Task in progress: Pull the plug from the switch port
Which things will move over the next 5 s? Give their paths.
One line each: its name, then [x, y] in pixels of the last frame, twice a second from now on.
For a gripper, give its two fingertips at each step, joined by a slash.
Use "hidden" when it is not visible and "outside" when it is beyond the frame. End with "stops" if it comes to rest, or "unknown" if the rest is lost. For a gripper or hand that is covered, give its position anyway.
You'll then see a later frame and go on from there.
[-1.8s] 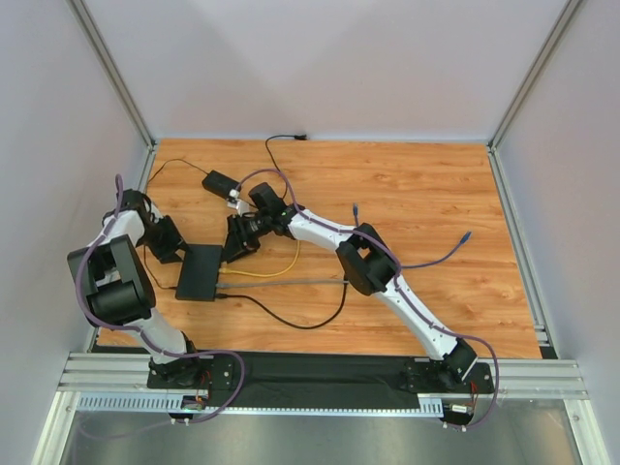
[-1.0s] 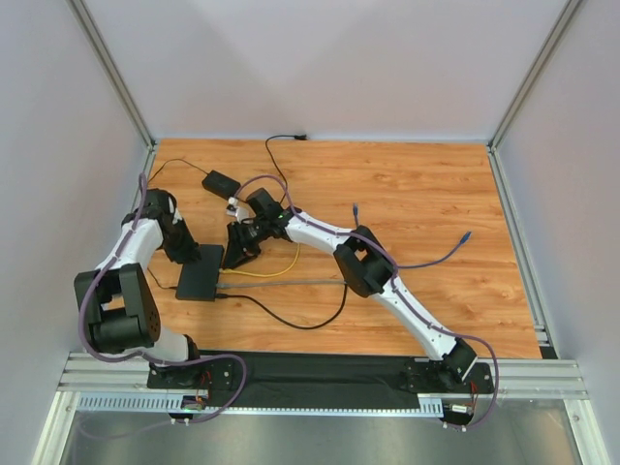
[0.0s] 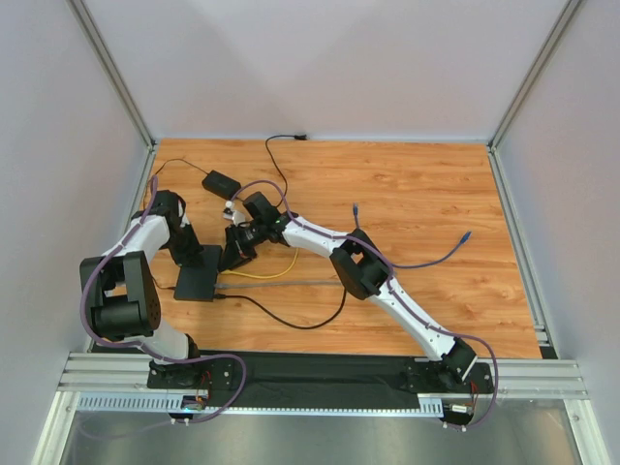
yellow ethernet cable: [274, 267] [273, 267] [273, 267] [290, 256] [334, 225] [390, 237] [394, 252] stops
robot's left gripper: [203, 265]/[203, 265] [208, 264]/[211, 263] [210, 259]/[211, 258] [209, 258]/[210, 258] [203, 249]/[204, 249] [202, 249]/[204, 248] [200, 249]/[201, 249] [191, 252]/[193, 252] [187, 260]/[187, 260] [190, 271]/[190, 271] [190, 276]/[190, 276]
robot's right gripper: [220, 271]/[221, 272] [219, 271]/[220, 271] [221, 270]/[222, 270] [238, 264]/[239, 264] [300, 186]/[301, 186] [351, 192]/[352, 192] [335, 200]/[356, 204] [287, 211]/[305, 209] [218, 258]/[227, 256] [225, 267]/[231, 265] [223, 277]/[226, 276]

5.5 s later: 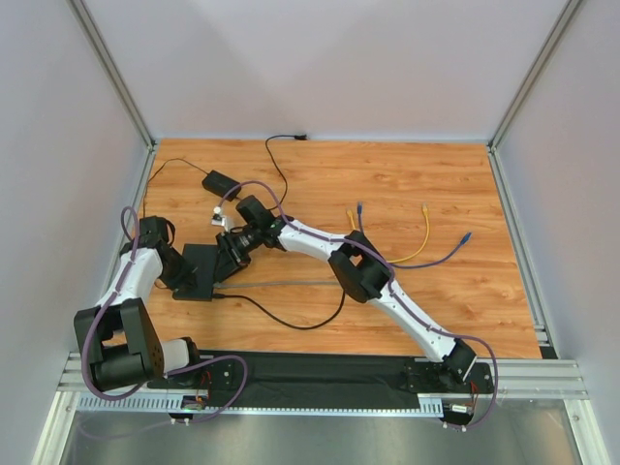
grey ethernet cable: [304, 282] [304, 282] [304, 282] [304, 283] [305, 284] [305, 285] [311, 292] [327, 287] [346, 276] [364, 268] [370, 265]
robot's left gripper: [194, 284]/[194, 284] [194, 284]/[194, 284] [194, 284]/[194, 284] [194, 283]/[194, 283] [194, 283]/[194, 283] [194, 282]/[194, 282] [195, 281]/[195, 281] [193, 282]/[193, 282] [185, 250]/[185, 250] [187, 242]/[187, 242] [190, 246]/[190, 246]
robot's right gripper: [215, 281]/[218, 281] [213, 282]/[216, 282] [218, 276]/[222, 276] [213, 286]/[216, 285] [215, 287]/[217, 287] [215, 286]/[216, 286] [225, 285]/[225, 285] [237, 264]/[238, 264] [310, 190]/[311, 190] [327, 191]/[328, 191] [319, 198]/[336, 194]

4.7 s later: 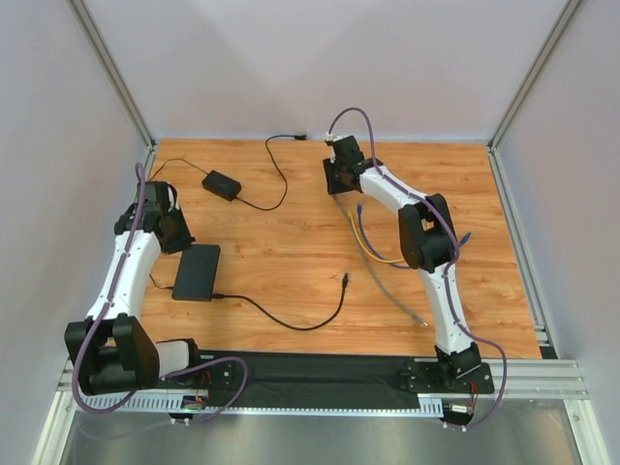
robot's left gripper: [189, 246]/[189, 246] [190, 248]/[190, 248] [191, 258]/[191, 258] [194, 259]/[194, 259] [196, 258]/[196, 258] [197, 264]/[197, 264] stops
robot's right gripper: [329, 191]/[337, 189] [296, 198]/[311, 193] [222, 273]/[230, 270] [216, 285]/[223, 283] [218, 290]/[224, 288] [215, 294]/[221, 293] [213, 294]/[218, 293] stops

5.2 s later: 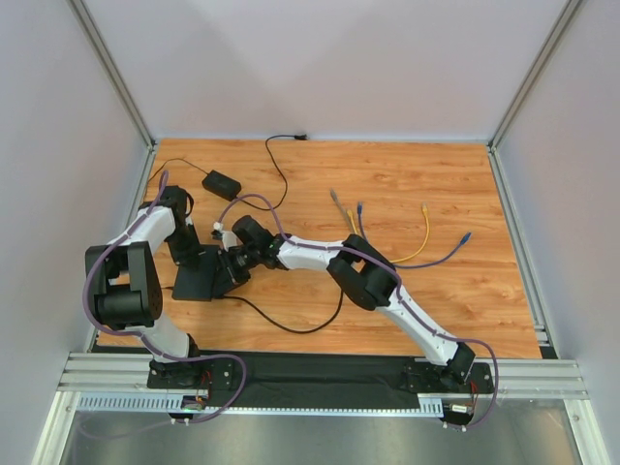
black network switch: [197, 272] [197, 272] [197, 272] [197, 272] [197, 272] [197, 272] [197, 272] [198, 273] [206, 270] stops
black ethernet cable: [290, 316] [295, 321] [302, 314] [310, 292] [326, 282] [342, 272] [347, 268] stops
thin black power adapter cord: [150, 211] [150, 211] [150, 211] [150, 211] [150, 211] [150, 211] [150, 211] [151, 215] [157, 222] stops
robot's left gripper: [197, 269]/[197, 269] [197, 269]/[197, 269] [197, 269]/[197, 269] [197, 268]/[197, 268] [182, 266]/[182, 266] [166, 286]/[166, 286] [161, 278]/[161, 278] [176, 284]/[176, 284] [193, 283]/[193, 283] [174, 269]/[182, 262] [194, 290]/[198, 281]
robot's right gripper: [214, 295]/[216, 295] [220, 295]/[221, 295] [250, 263]/[251, 263] [311, 201]/[312, 201] [309, 204]/[329, 199] [242, 234]/[251, 228] [227, 262]/[232, 259] [221, 268]/[226, 266] [224, 255]/[228, 254] [231, 257]/[241, 253] [237, 259]/[247, 253]

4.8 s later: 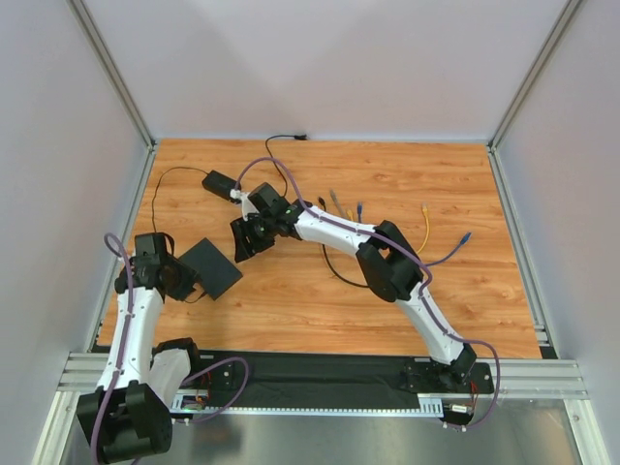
robot's left gripper: [194, 287]/[199, 279] [191, 297]/[193, 288] [196, 302]/[195, 293] [198, 304]/[197, 296] [199, 297]/[199, 297] [197, 296]/[197, 296] [191, 293]/[191, 293] [192, 293]/[192, 293] [191, 293]/[191, 293] [190, 295]/[190, 295] [178, 303]/[178, 303]
robot's right gripper: [237, 260]/[248, 255] [237, 260]/[248, 253] [239, 261]/[250, 253] [239, 257]/[247, 247] [226, 258]/[229, 253] [224, 280]/[226, 277] [215, 281]/[217, 276] [213, 276]/[213, 276] stops

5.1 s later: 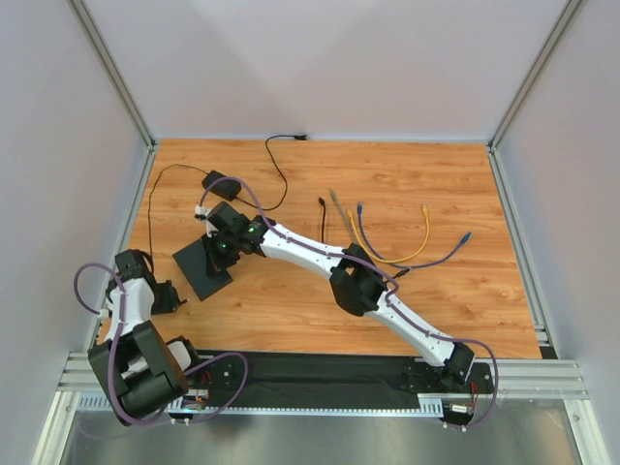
thin black power adapter cord: [155, 224] [147, 199] [177, 166] [237, 139] [268, 156] stops
robot's left gripper: [177, 304]/[177, 304] [136, 253]/[136, 253] [197, 184]/[197, 184] [299, 172]/[299, 172] [316, 197]/[328, 196] [241, 244]/[261, 239] [168, 289]/[184, 269] [169, 281]/[169, 281] [171, 270]/[171, 270] [200, 237]/[200, 237] [197, 211]/[197, 211]
robot's right gripper: [212, 274]/[212, 274] [217, 271]/[221, 269] [303, 214]/[314, 212] [371, 197]/[382, 200] [366, 195]/[377, 198] [364, 196]/[374, 199] [313, 206]/[324, 205] [241, 246]/[241, 246] [239, 267]/[239, 267] [234, 273]/[234, 273] [242, 262]/[242, 262]

